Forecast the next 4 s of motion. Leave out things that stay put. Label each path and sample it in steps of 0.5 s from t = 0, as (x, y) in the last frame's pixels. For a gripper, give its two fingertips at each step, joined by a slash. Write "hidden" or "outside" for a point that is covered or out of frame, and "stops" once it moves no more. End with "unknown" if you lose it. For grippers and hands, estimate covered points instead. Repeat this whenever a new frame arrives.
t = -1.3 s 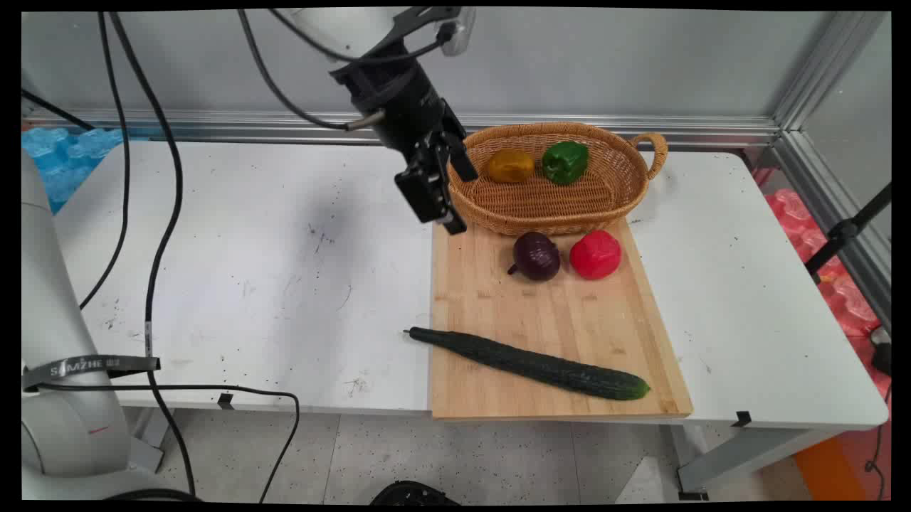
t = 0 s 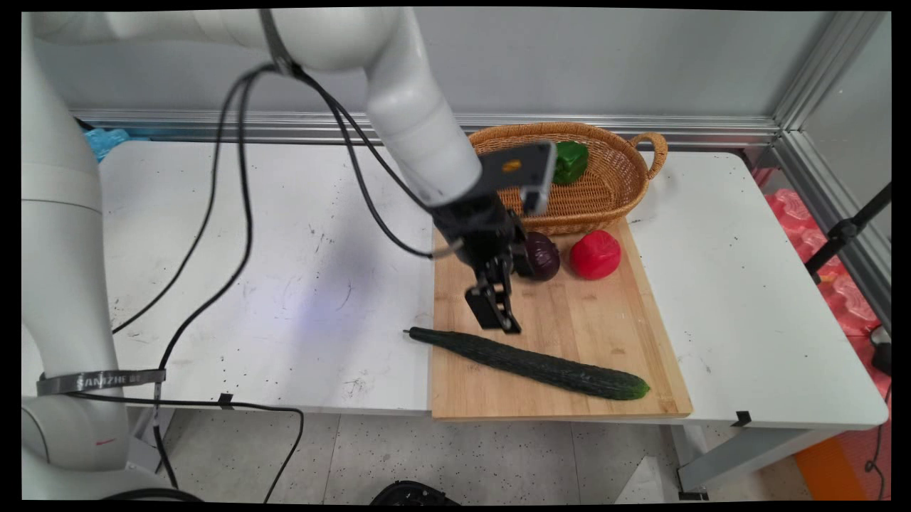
green cucumber: (538, 367) (538, 367) (538, 364) (554, 335) (569, 306) (595, 216) (615, 156) (615, 143) (602, 163)
black robot gripper: (512, 331)/(527, 272) (517, 365)/(535, 309) (528, 377)/(539, 337) (546, 348)/(554, 314) (564, 319)/(569, 292) (596, 231)/(595, 203) (616, 170)/(611, 142) (618, 155)/(612, 132) (605, 174)/(599, 152)

